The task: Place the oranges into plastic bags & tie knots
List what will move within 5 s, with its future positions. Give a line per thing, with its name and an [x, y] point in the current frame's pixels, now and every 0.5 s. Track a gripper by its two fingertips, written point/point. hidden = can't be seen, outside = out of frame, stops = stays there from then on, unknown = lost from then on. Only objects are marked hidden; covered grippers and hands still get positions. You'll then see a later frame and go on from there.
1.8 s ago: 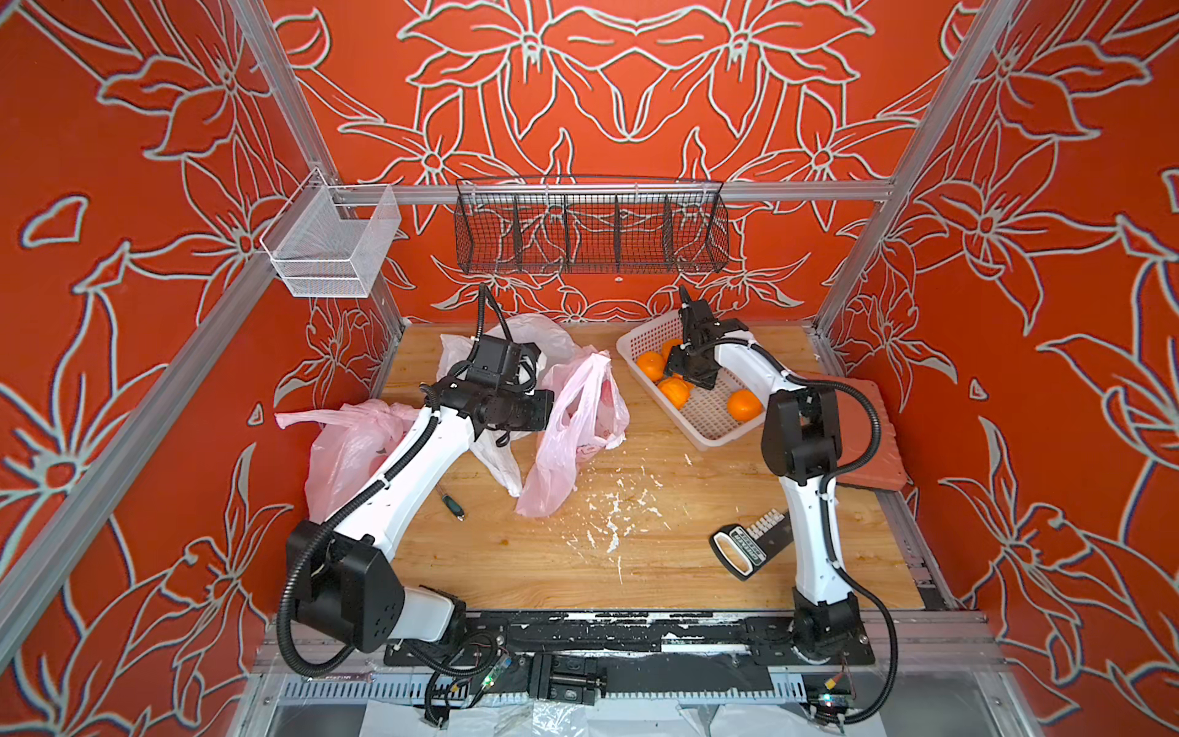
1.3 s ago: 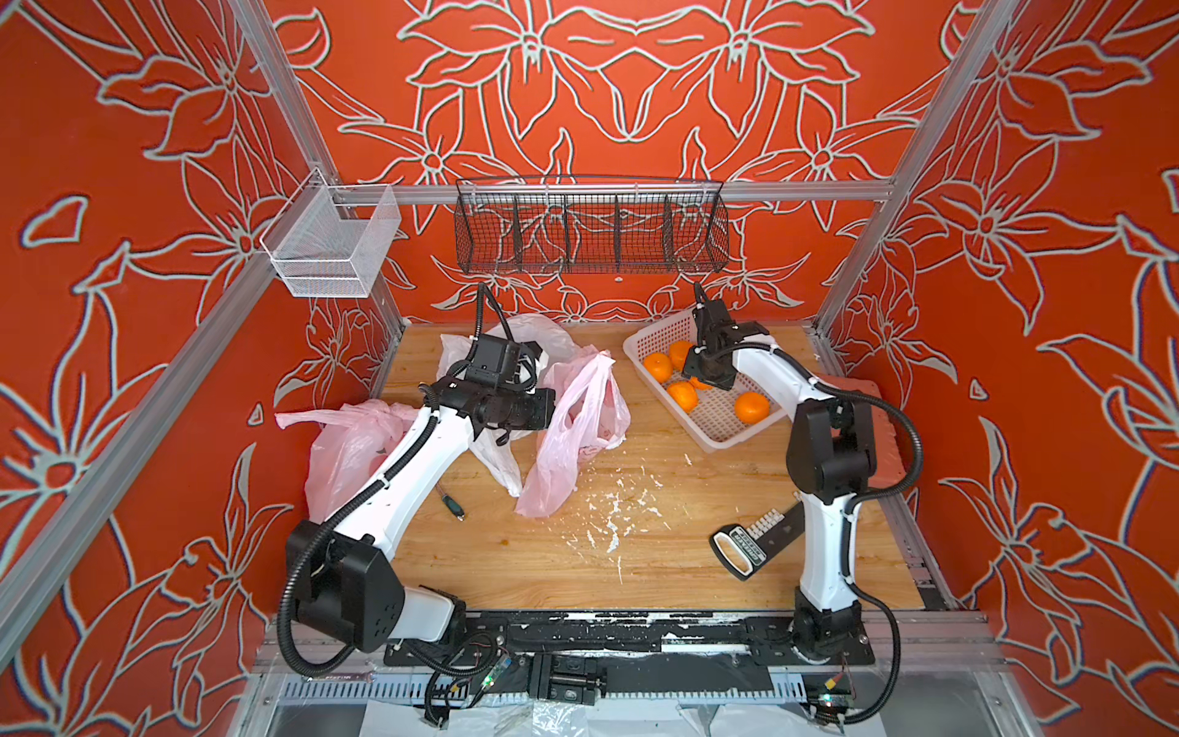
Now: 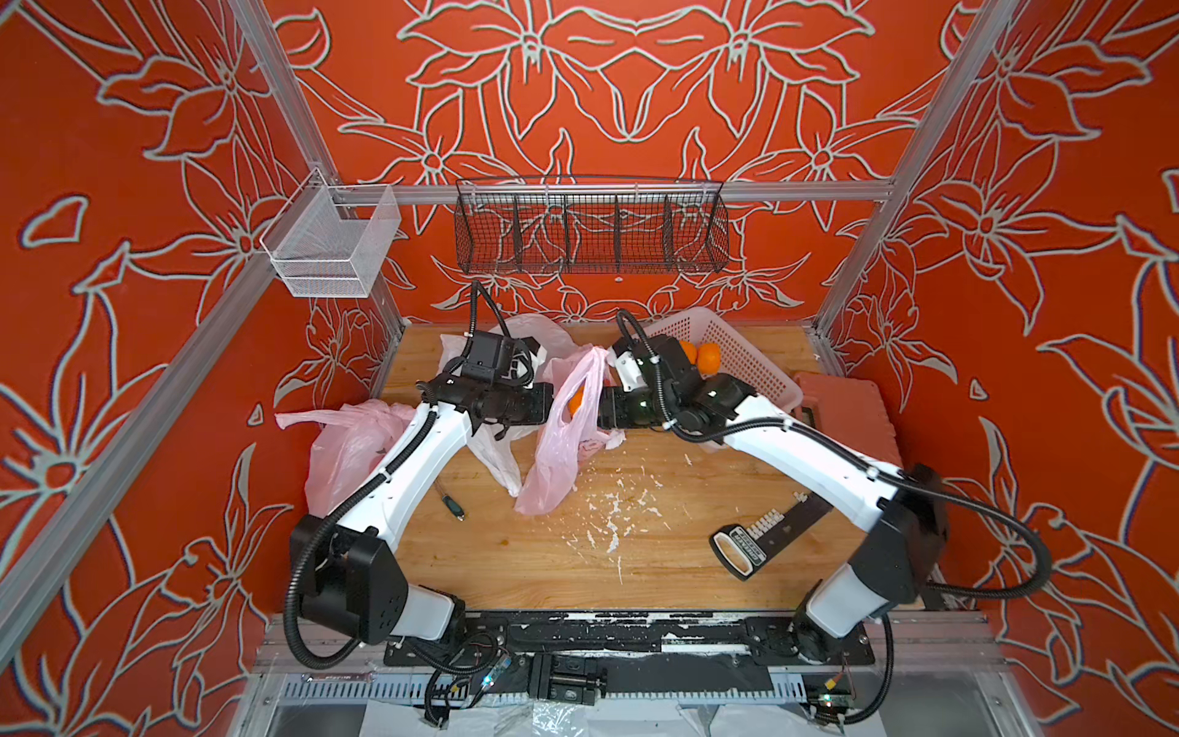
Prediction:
orange: [577, 400] hidden hidden [557, 425] stops
orange: hidden hidden hidden [682, 395] [687, 401] [675, 406] [630, 404] [587, 424] [585, 432] stops
right gripper: [578, 391]/[580, 411] [612, 400]/[618, 425] [660, 390]/[676, 413] [669, 379]/[694, 395] [671, 387]/[698, 402] [663, 392]/[683, 408] [623, 383]/[628, 405] [571, 401]/[589, 422] [575, 396]/[595, 420] [627, 398]/[632, 422] [623, 418]/[639, 440]

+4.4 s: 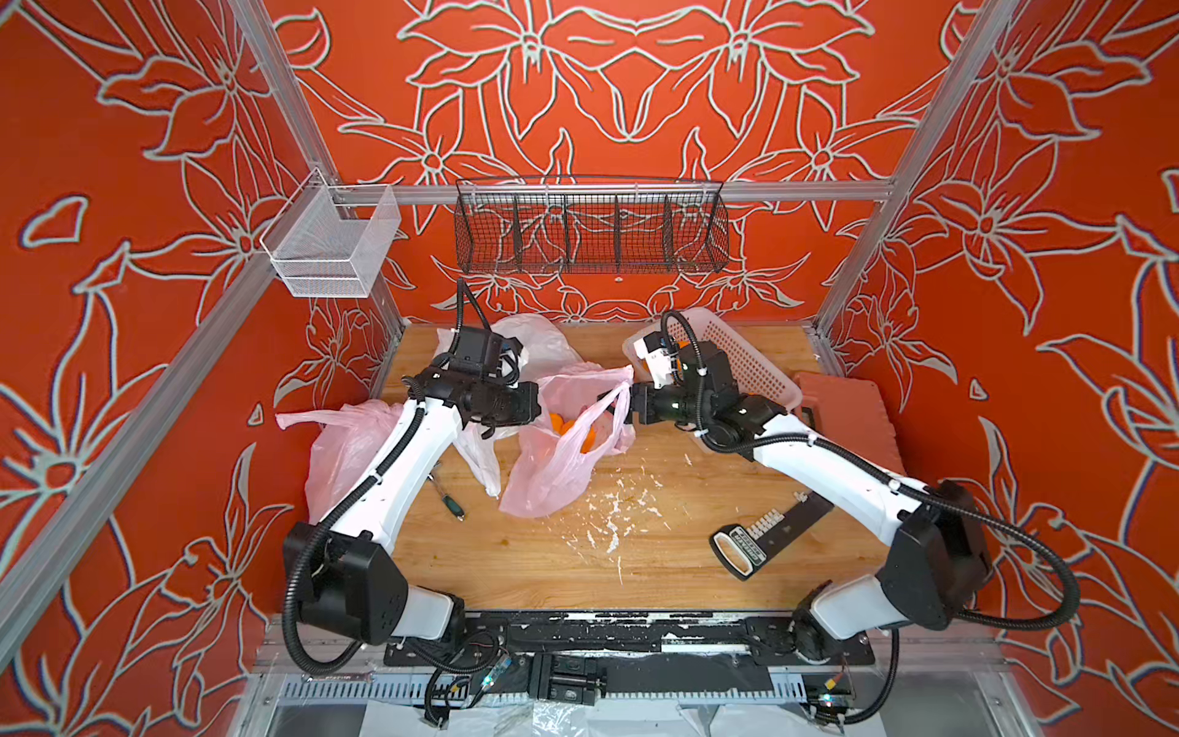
pink printed plastic bag: [567, 435] [564, 439] [564, 437] [564, 435] [576, 444] [581, 445] [576, 438] [575, 437] [581, 436] [603, 431] [620, 422]
white plastic bag: [501, 381] [501, 381] [501, 381] [501, 381] [501, 381] [501, 381] [501, 381] [501, 381] [506, 383] [529, 390] [548, 398]
orange: [558, 426] [558, 426] [557, 426] [555, 427] [545, 455] hidden hidden [551, 442] [555, 443] [574, 465] [589, 476]
left gripper: [542, 405]/[542, 411] [543, 405]/[543, 411] [543, 405]/[543, 411] [543, 405]/[543, 411] [557, 407]/[555, 422] [631, 479]/[614, 508] [684, 499]/[670, 522] [723, 494]/[715, 519] [716, 480]/[709, 501] [637, 421]/[632, 434] [574, 368]/[571, 375]
right gripper: [628, 394]/[630, 418] [624, 414]/[638, 437] [598, 395]/[622, 414] [588, 374]/[597, 384] [588, 358]/[590, 364] [593, 339]/[595, 345] [601, 339]/[603, 345] [603, 335]/[605, 341] [613, 332]/[615, 337] [648, 322]/[650, 328] [678, 319]/[679, 325]

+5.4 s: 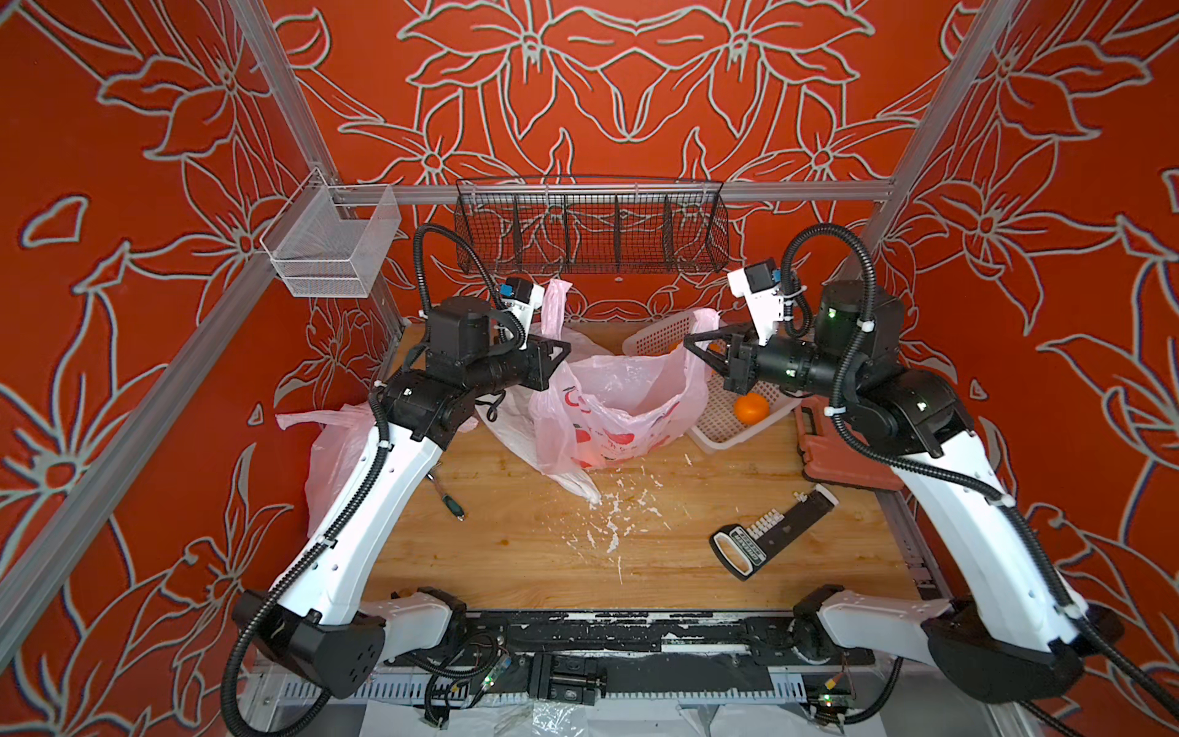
pink printed plastic bag: [619, 402] [588, 427] [588, 429] [589, 428] [589, 427] [592, 429] [602, 441] [612, 457] [623, 472] stops
left gripper: [571, 345]/[569, 350] [553, 350]/[553, 356] [553, 350]/[553, 356] [554, 352]/[554, 356] [554, 352]/[554, 356] [556, 356]/[556, 360] [569, 370]/[573, 381] [585, 385]/[594, 406] [601, 400]/[615, 431] [607, 405]/[622, 446] [603, 426]/[619, 481]
right gripper: [683, 337]/[685, 343] [683, 363]/[658, 389] [660, 355]/[640, 397] [649, 351]/[630, 390] [635, 371]/[631, 384] [636, 370]/[638, 376] [637, 379]/[639, 384] [636, 391]/[639, 395] stops

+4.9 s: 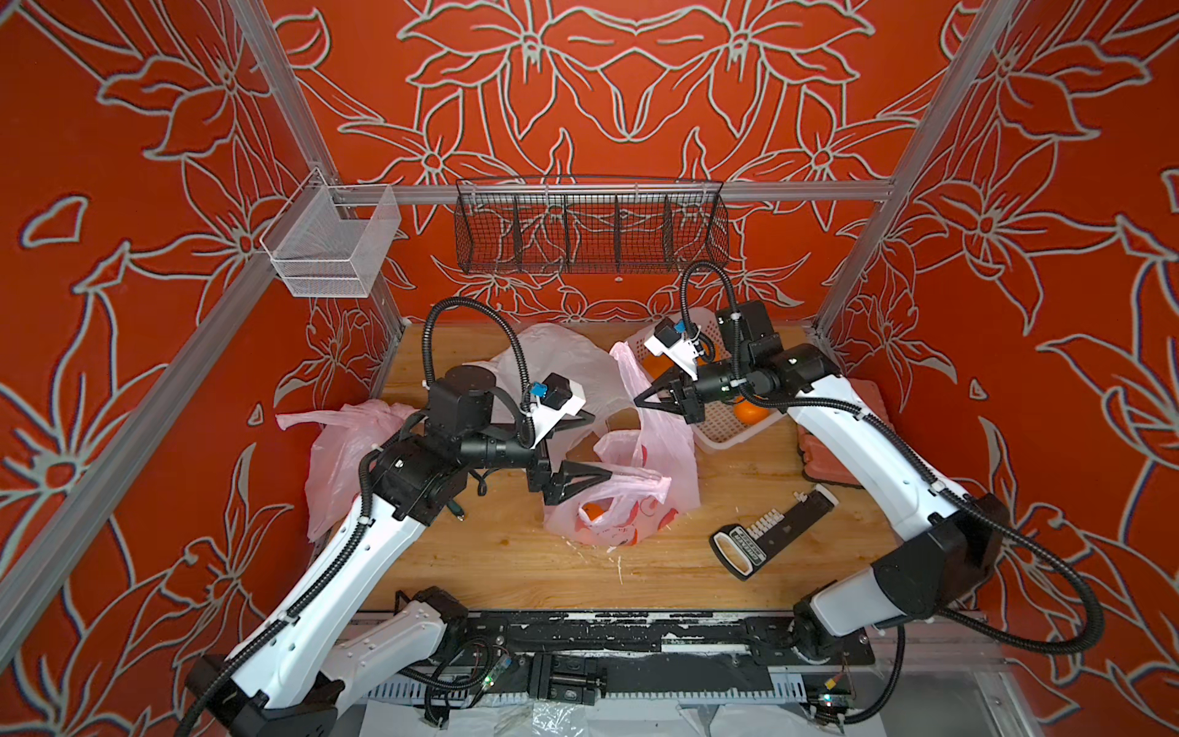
left gripper: [597, 418]/[613, 475] [630, 455]/[641, 503] [624, 430]/[639, 477] [618, 405]/[636, 451] [614, 398]/[632, 445] [609, 397]/[629, 443] [603, 402]/[625, 441] [608, 411]/[620, 432] [616, 416]/[616, 421] stops
right gripper: [634, 398]/[636, 404] [634, 396]/[636, 402] [638, 403]/[640, 408] [642, 410]/[644, 415] [634, 420]/[636, 426] [621, 432]/[623, 437] [613, 439]/[616, 446] [623, 428]/[621, 448] [626, 405]/[617, 442] [622, 396]/[611, 427] [616, 398]/[615, 409]

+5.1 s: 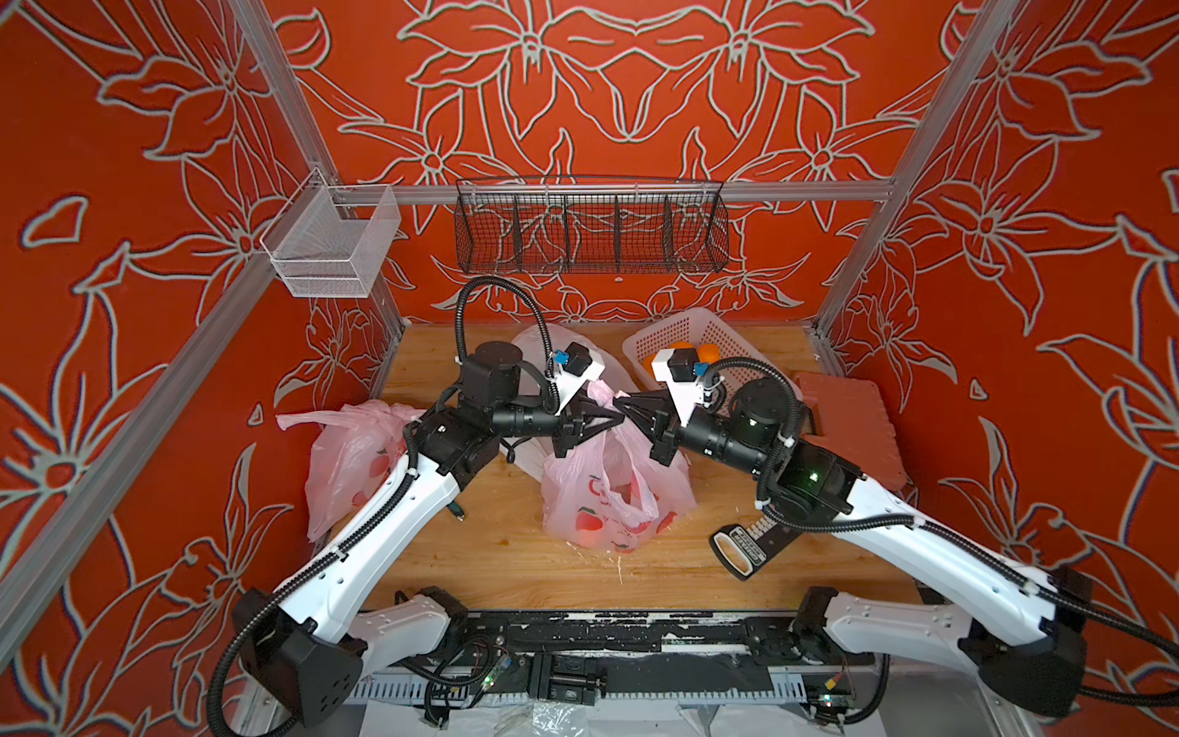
left gripper: [625, 415]/[625, 420] [604, 391]/[632, 418] [613, 375]/[637, 422] [616, 382]/[636, 429] [621, 394]/[636, 434] [630, 418]/[637, 429] [628, 410]/[632, 418] [627, 401]/[627, 408] [609, 390]/[609, 395] [599, 387]/[599, 392] [593, 385]/[593, 391]
right gripper: [615, 398]/[615, 405] [619, 398]/[619, 404] [622, 400]/[622, 405] [625, 404]/[625, 409] [628, 407]/[628, 412] [636, 405]/[636, 411] [648, 395]/[632, 423] [661, 385]/[629, 436] [629, 385]/[616, 430] [605, 377]/[606, 411] [595, 368]/[604, 395]

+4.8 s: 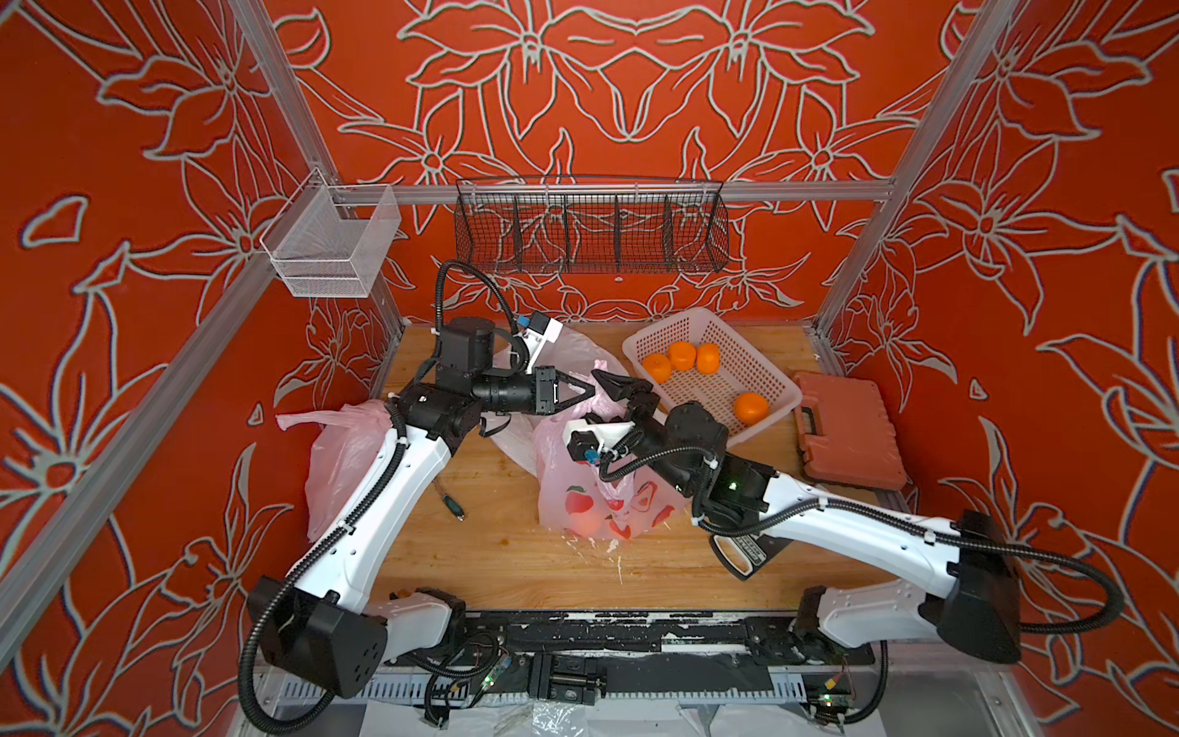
left gripper: [595, 387]/[595, 392] [589, 382]/[589, 388] [584, 379]/[584, 384] [582, 378]/[582, 383] [582, 378]/[582, 383] [582, 382]/[582, 388] [573, 391]/[572, 397] [594, 425]/[596, 436] [628, 461]/[634, 477] [621, 443]/[630, 458] [622, 437]/[629, 448]
right gripper: [593, 370]/[601, 398] [598, 365]/[609, 390] [593, 363]/[604, 386] [581, 368]/[587, 384] [579, 369]/[584, 378] [580, 375]/[584, 383] [585, 385]/[588, 392] [600, 397]/[603, 404] [617, 408]/[619, 416] [618, 414]/[619, 421] [619, 419]/[620, 426]

